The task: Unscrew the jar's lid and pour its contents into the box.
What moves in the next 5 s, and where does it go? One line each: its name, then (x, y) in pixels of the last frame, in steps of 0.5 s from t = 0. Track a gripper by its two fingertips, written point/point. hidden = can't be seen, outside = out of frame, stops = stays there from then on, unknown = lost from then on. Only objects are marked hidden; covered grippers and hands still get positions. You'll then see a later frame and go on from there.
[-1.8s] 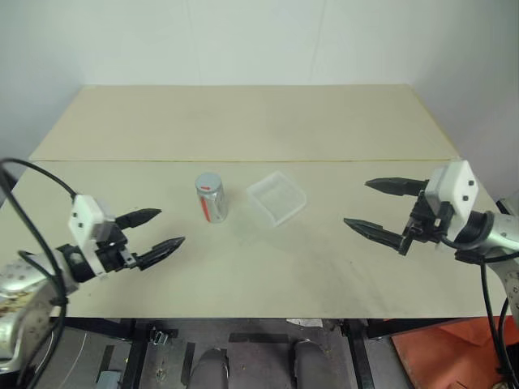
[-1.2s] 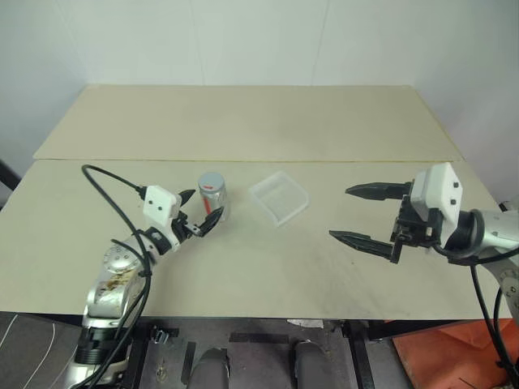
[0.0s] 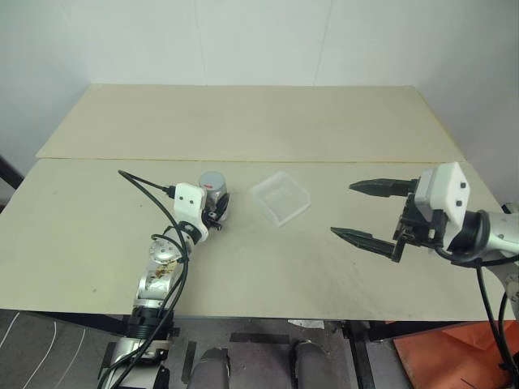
silver jar with red label: (215, 199) (229, 187) (246, 190) (250, 193) (252, 209) (257, 224) (238, 194) (249, 196) (243, 194) (234, 195) (242, 192)
gray lid with red arrow: (212, 182) (224, 164) (242, 165) (247, 169) (250, 185) (254, 198) (235, 169) (246, 171) (240, 170) (231, 170) (239, 167)
left gripper: (204, 187)/(229, 194) (228, 174)/(246, 188) (254, 177)/(263, 196) (259, 180)/(267, 201) (262, 197)/(267, 221) (269, 213)/(270, 238) (247, 180)/(255, 203) (257, 181)/(266, 203) (251, 180)/(259, 202) (242, 181)/(250, 202) (251, 177)/(259, 199)
right gripper: (349, 187)/(330, 229) (310, 165)/(293, 206) (268, 148)/(251, 186) (248, 152)/(233, 182) (239, 169)/(239, 202) (222, 187)/(238, 237) (275, 156)/(264, 197) (244, 145)/(225, 183) (243, 145)/(223, 181) (279, 135)/(256, 165) (258, 126)/(235, 161)

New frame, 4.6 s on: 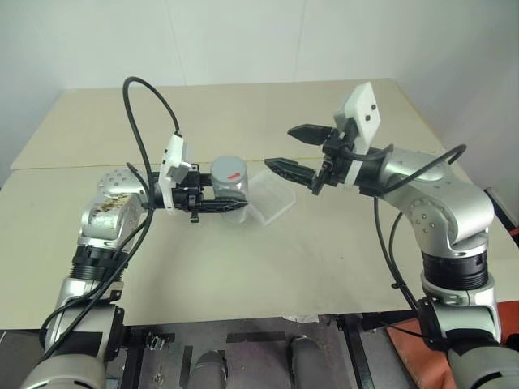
silver jar with red label: (232, 195) (243, 192) (247, 191) (238, 186) (236, 190) (244, 188) (244, 186) (243, 188) stops
gray lid with red arrow: (229, 170) (240, 167) (245, 167) (235, 160) (234, 165) (241, 162) (241, 161) (240, 161) stops
left gripper: (241, 181)/(248, 203) (252, 177)/(260, 199) (256, 177)/(264, 199) (247, 172)/(255, 192) (246, 175)/(254, 196) (253, 174)/(261, 194) (253, 172)/(261, 192) (252, 174)/(260, 194) stops
right gripper: (287, 132)/(264, 161) (256, 128)/(233, 163) (245, 138)/(223, 172) (257, 142)/(236, 176) (285, 130)/(262, 162) (252, 135)/(229, 169) (237, 136)/(213, 169) (246, 139)/(223, 173) (263, 140)/(241, 172) (282, 140)/(259, 170) (277, 142)/(255, 175)

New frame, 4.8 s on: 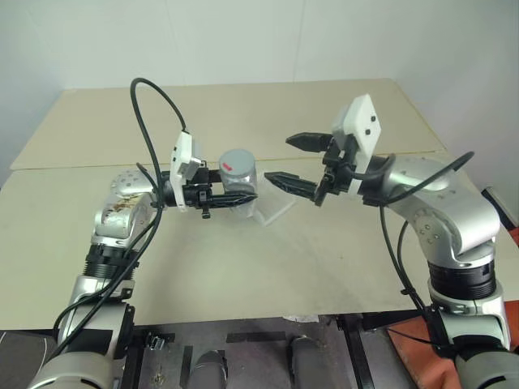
silver jar with red label: (241, 189) (242, 190) (244, 191) (242, 190) (235, 187) (221, 174) (235, 152) (262, 140) (243, 141) (225, 143) (205, 170)
gray lid with red arrow: (238, 164) (239, 164) (241, 165) (253, 145) (284, 138) (336, 202) (341, 216) stops
left gripper: (250, 174)/(258, 195) (251, 175)/(259, 196) (252, 176)/(260, 198) (251, 178)/(260, 199) (245, 177)/(254, 197) (229, 164)/(241, 182) (241, 145)/(253, 152) (268, 132)/(279, 136) (243, 129)/(256, 142) (219, 127)/(233, 149) (195, 161)/(219, 168)
right gripper: (285, 141)/(264, 174) (264, 142)/(242, 176) (242, 144)/(221, 178) (246, 129)/(229, 153) (279, 124)/(262, 139) (334, 192)/(319, 201) (332, 199)/(315, 215) (319, 189)/(298, 211) stops

